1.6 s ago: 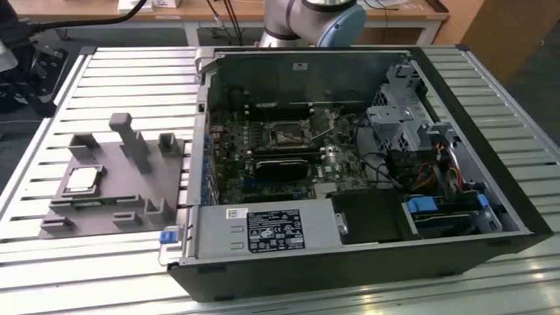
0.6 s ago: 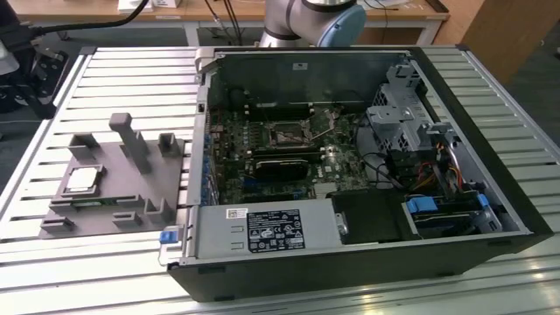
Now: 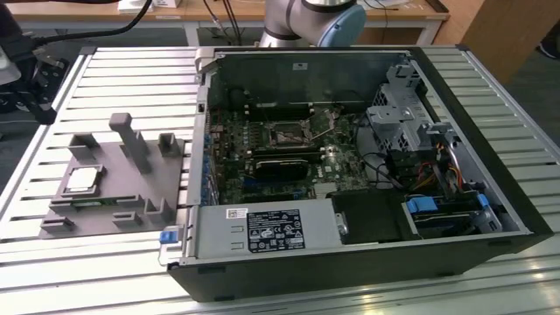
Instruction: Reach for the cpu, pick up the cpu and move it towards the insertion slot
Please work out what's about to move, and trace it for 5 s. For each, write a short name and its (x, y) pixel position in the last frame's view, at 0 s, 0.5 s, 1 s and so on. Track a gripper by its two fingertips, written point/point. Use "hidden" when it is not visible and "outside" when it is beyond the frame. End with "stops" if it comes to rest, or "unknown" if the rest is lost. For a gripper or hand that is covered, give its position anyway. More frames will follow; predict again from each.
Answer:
black robot gripper: (44, 123)/(51, 122) (43, 127)/(50, 127) (41, 132)/(52, 131) (36, 136)/(59, 136) (29, 140)/(66, 138) (27, 144)/(72, 141) (30, 148)/(75, 145) (33, 151)/(78, 148) (36, 155)/(82, 152) (39, 158)/(84, 154) (41, 160)/(86, 157)

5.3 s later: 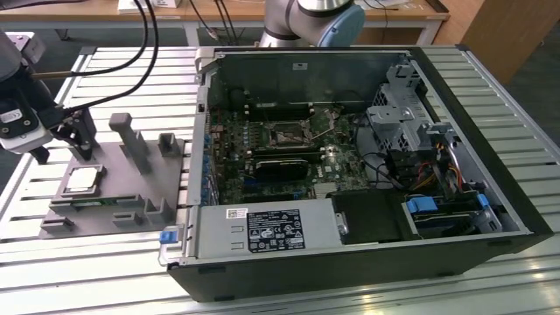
black robot gripper: (43, 162)/(87, 158) (45, 164)/(89, 161) (46, 166)/(90, 163) (48, 169)/(92, 166) (51, 172)/(94, 170) (53, 175)/(96, 172) (55, 177)/(97, 175) (56, 179)/(98, 177) stops

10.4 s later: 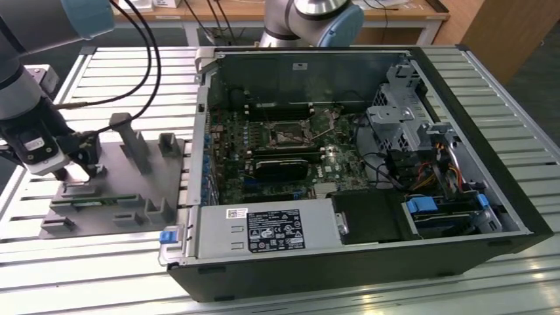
square silver CPU: (77, 172) (74, 169) (72, 166) (70, 165) (68, 163) (66, 160) (64, 159) (63, 157) stops
black robot gripper: (62, 179)/(93, 176) (59, 175)/(90, 173) (56, 172)/(88, 170) (55, 171)/(86, 168) (53, 169)/(85, 166) (51, 166)/(83, 164) (49, 165)/(82, 162) (48, 163)/(81, 161) stops

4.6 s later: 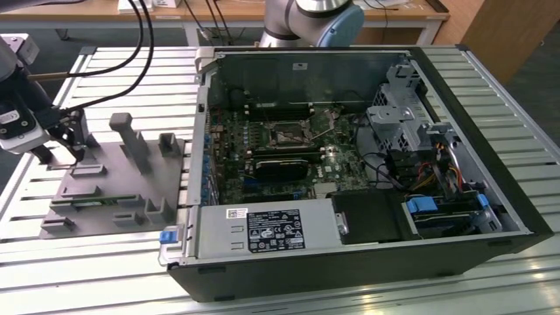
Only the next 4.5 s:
square silver CPU: (62, 156) (61, 155) (60, 154) (60, 153) (59, 152) (59, 151) (58, 149) (57, 147) stops
black robot gripper: (47, 162)/(80, 159) (46, 161)/(80, 158) (46, 160)/(79, 158) (45, 159)/(78, 156) (44, 158)/(77, 156) (43, 157)/(76, 155) (42, 156)/(76, 153) (41, 154)/(75, 151) stops

